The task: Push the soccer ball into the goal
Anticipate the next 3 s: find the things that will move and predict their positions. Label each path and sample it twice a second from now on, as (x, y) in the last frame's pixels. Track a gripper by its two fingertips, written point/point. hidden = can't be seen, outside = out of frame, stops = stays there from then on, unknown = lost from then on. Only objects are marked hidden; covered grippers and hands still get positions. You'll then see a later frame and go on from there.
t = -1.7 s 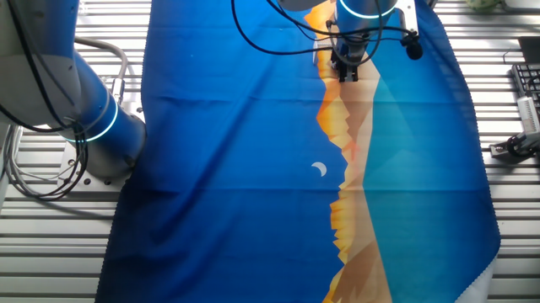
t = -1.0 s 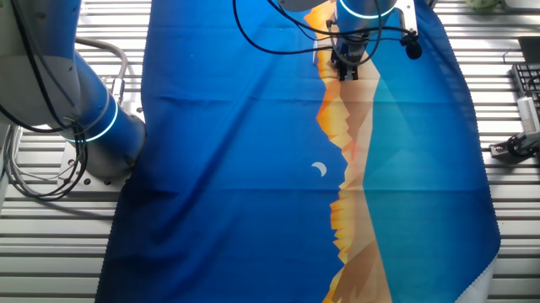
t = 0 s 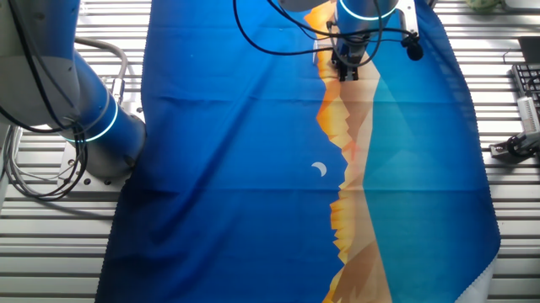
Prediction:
gripper: (341, 75)/(341, 75) (340, 79)/(340, 79) (342, 86)/(342, 86) (343, 86)/(343, 86) (342, 80)/(342, 80) (345, 79)/(345, 79) (349, 79)/(349, 79)

